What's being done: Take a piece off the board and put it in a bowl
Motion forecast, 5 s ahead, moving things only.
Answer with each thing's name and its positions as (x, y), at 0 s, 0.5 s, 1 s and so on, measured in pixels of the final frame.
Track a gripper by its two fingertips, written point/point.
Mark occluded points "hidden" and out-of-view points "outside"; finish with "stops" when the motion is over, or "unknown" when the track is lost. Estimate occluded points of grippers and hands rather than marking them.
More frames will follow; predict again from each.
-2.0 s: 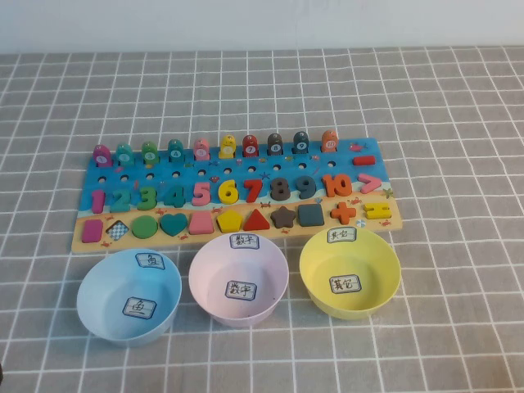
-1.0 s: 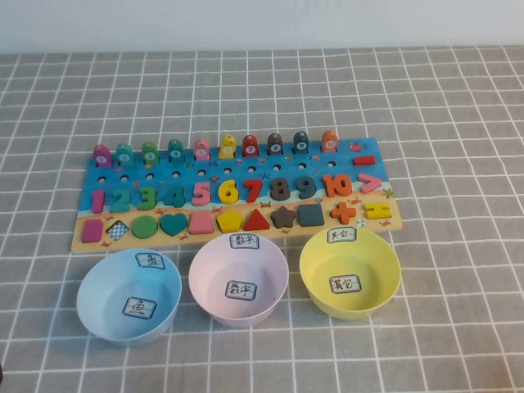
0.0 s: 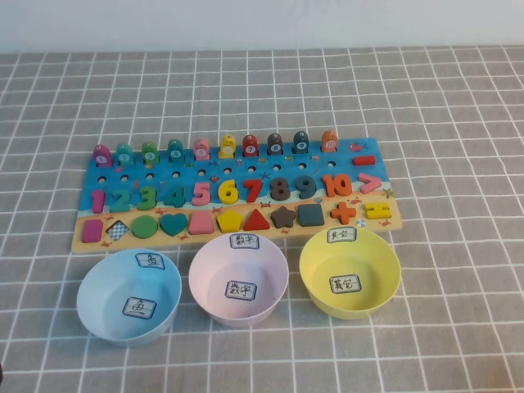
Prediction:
robot's left gripper: outside outside outside outside (20, 248)/(20, 248) (68, 212)/(68, 212) (88, 220)/(88, 220) (82, 210)/(90, 211) (73, 226)/(97, 227) (78, 221)/(101, 223) (79, 229)/(102, 230)

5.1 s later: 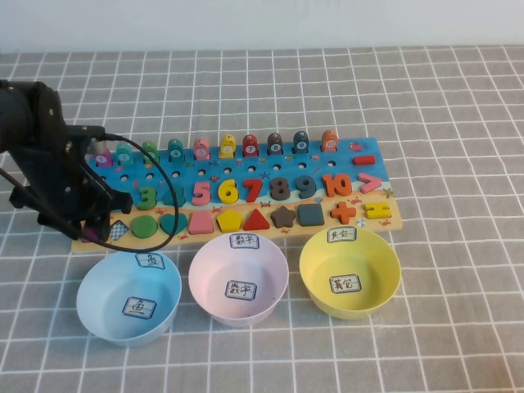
magenta rectangular block: (93, 230) (92, 230) (92, 230) (92, 230) (90, 224) (80, 209) (153, 192) (277, 206) (331, 254) (328, 262) (325, 271)
robot's left gripper: (80, 232)/(103, 233) (81, 231)/(103, 233) (84, 231)/(99, 232) (84, 231)/(99, 232) (82, 222)/(97, 223) (73, 207)/(88, 208) (141, 185)/(158, 190) (259, 210)/(272, 220) (330, 252)/(341, 264) (330, 263)/(340, 275) (328, 259)/(337, 270)

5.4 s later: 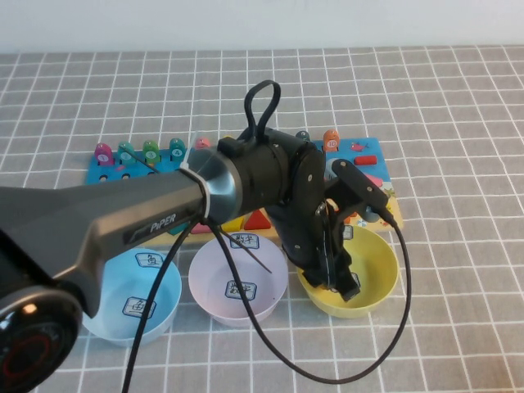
robot's left gripper: (323, 270)/(333, 282) (320, 272)/(329, 283) (319, 265)/(333, 283) (328, 218)/(337, 227) (252, 211)/(252, 211) (173, 269)/(173, 269) (164, 266)/(164, 266) outside outside outside outside

